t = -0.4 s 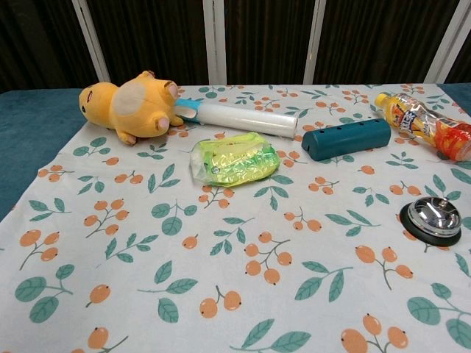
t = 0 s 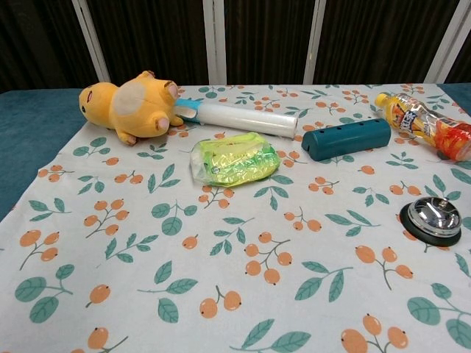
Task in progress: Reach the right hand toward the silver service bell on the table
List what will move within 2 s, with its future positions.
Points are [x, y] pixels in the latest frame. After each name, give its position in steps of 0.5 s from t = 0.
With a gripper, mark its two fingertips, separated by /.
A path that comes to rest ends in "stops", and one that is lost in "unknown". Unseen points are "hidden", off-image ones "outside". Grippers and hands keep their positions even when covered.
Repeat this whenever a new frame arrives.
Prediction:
orange robot gripper: outside outside [441, 165]/[450, 157] [439, 181]/[448, 174] [440, 194]/[447, 189]

